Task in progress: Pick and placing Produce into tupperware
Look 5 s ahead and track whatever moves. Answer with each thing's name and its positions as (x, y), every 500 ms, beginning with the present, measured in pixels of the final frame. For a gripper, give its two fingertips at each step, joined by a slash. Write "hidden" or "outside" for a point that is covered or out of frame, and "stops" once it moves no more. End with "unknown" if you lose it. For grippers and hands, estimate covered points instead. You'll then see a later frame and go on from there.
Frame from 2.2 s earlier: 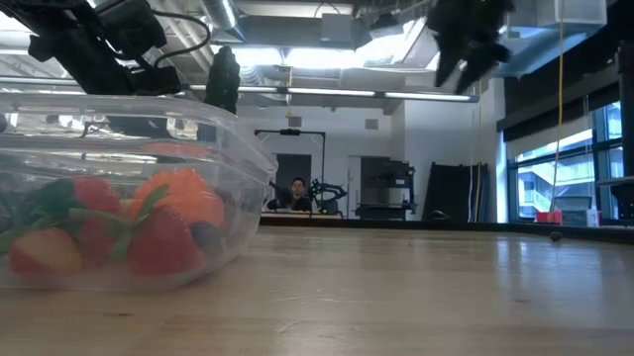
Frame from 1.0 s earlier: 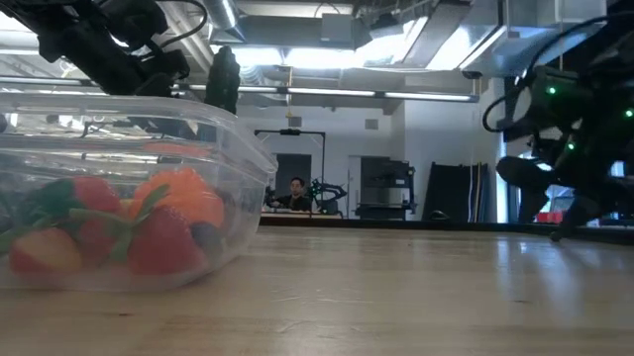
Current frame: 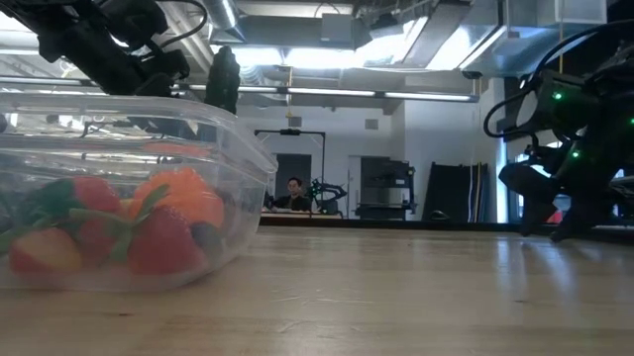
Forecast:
robot's right gripper: (525, 238)/(560, 243) (537, 244)/(560, 248) (540, 246)/(563, 250) (548, 248)/(563, 250) (551, 248)/(560, 249) (427, 123)/(431, 128) (303, 15)/(306, 21) (198, 39)/(201, 45) (228, 161)/(227, 165) (227, 164)/(226, 169) (220, 104)/(220, 117)

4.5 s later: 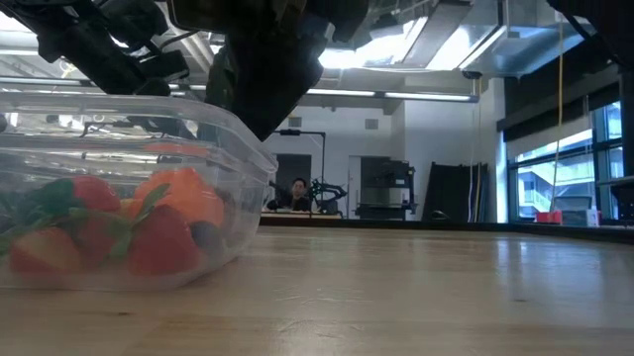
robot's left gripper: (198, 146)/(199, 146) (198, 146)/(199, 146) (219, 105)/(223, 100) (192, 57)/(198, 50) (154, 60)/(162, 54) (141, 81)/(150, 75) (152, 105)/(161, 100) (154, 116)/(164, 111) (156, 122)/(167, 117) stops
robot's right gripper: (227, 164)/(226, 169) (220, 104)/(220, 117) outside (334, 21)/(334, 34) (423, 78)/(425, 87) (456, 89)/(457, 99) (470, 96)/(470, 107) (480, 91)/(480, 102) stops

